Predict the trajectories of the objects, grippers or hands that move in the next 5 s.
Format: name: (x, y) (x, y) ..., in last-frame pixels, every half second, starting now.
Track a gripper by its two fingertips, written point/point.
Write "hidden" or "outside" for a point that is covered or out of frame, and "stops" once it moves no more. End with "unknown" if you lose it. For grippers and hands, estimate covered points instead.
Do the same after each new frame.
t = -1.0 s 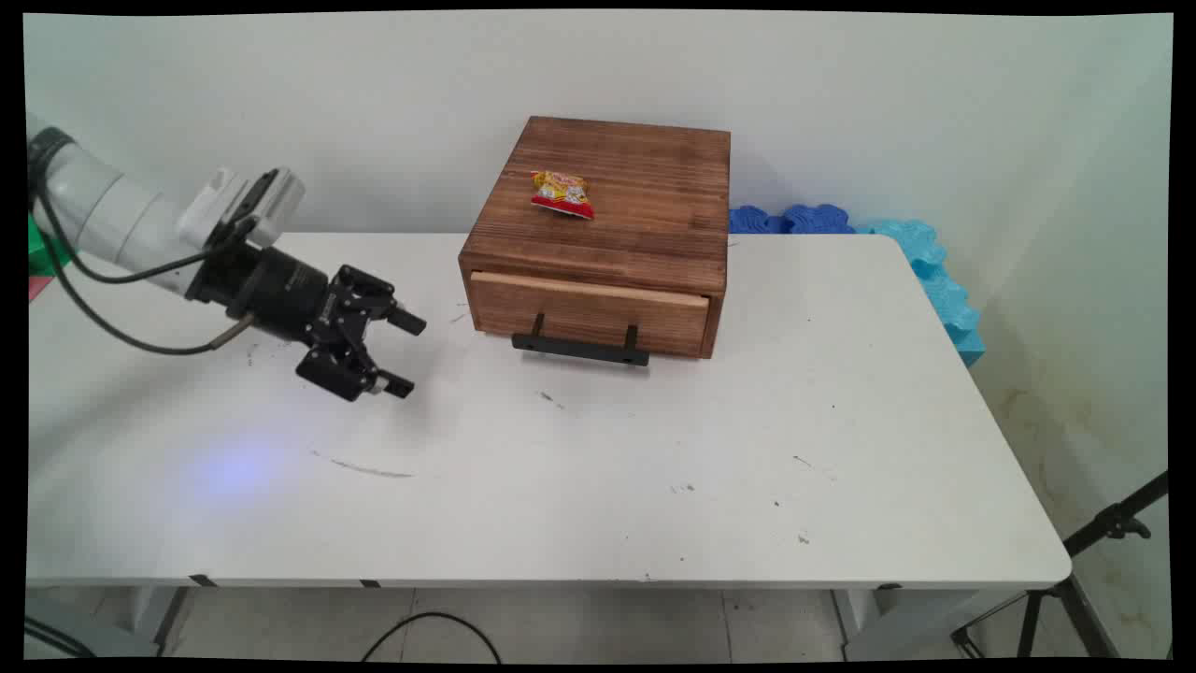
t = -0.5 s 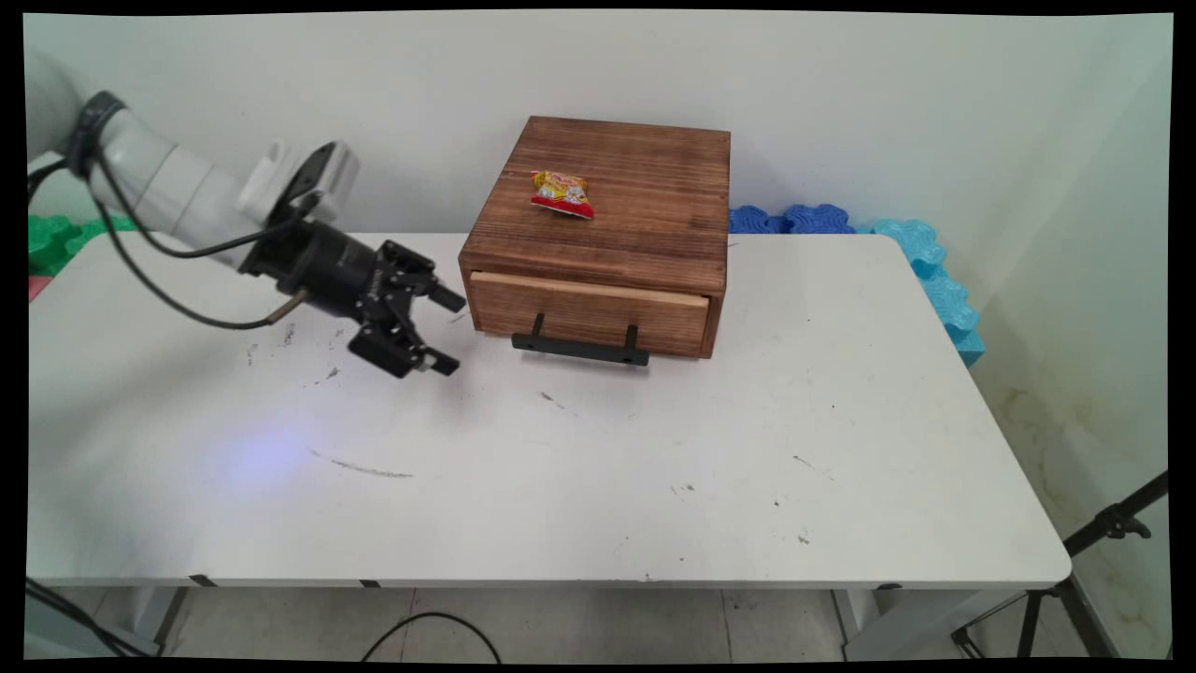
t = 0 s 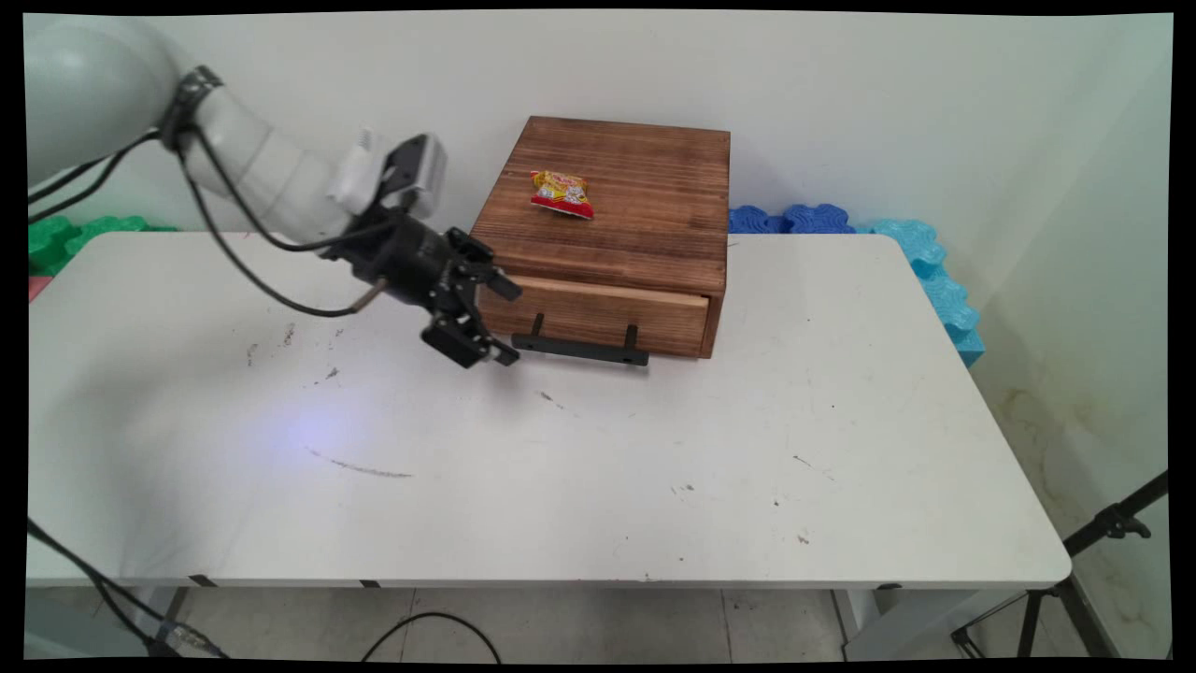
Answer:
wooden drawer with black handle: (604, 250) (604, 250) (604, 250) (604, 250) (604, 250) (604, 250) (603, 260) (599, 279) (594, 303) (588, 331) (583, 359)
blue rectangular packet: hidden hidden hidden hidden hidden hidden hidden hidden (612, 288) (607, 308) (601, 329)
orange snack packet: hidden hidden hidden hidden hidden hidden hidden hidden (588, 322) (581, 350) (574, 378)
black robot gripper: (518, 293)/(516, 357) (562, 308)/(560, 371) (583, 325)/(579, 389) (592, 335)/(587, 397) (594, 341)/(589, 403) (594, 348)/(589, 409) (590, 363)/(584, 426) (578, 388)/(573, 454) (564, 419)/(559, 487) (550, 455)/(545, 528) (532, 490)/(528, 570)

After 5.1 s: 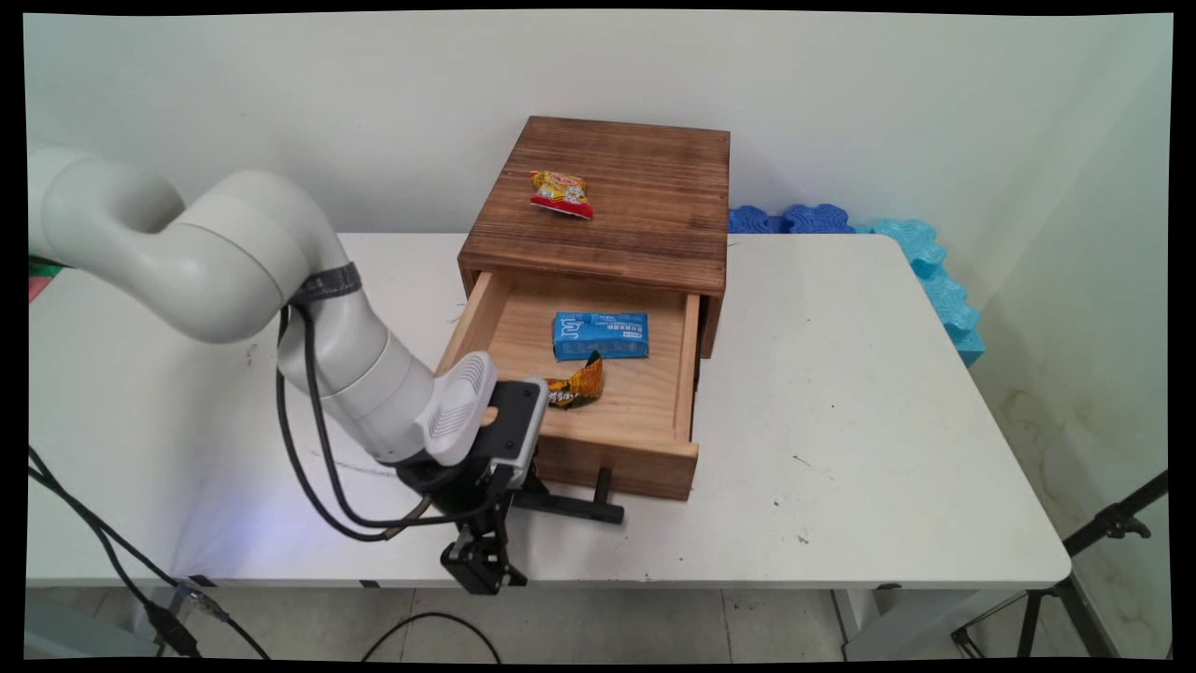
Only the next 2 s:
wooden drawer with black handle: (581, 366) (578, 387) (576, 396) (574, 404) (572, 411)
blue rectangular packet: (600, 335) (596, 350) (595, 358) (594, 364) (592, 370)
orange snack packet: (572, 385) (567, 404) (564, 413) (562, 420) (561, 426)
black robot gripper: (527, 499)/(523, 581) (517, 522)/(509, 609) (518, 529)/(503, 619) (521, 535)/(497, 628) (523, 540)/(491, 636)

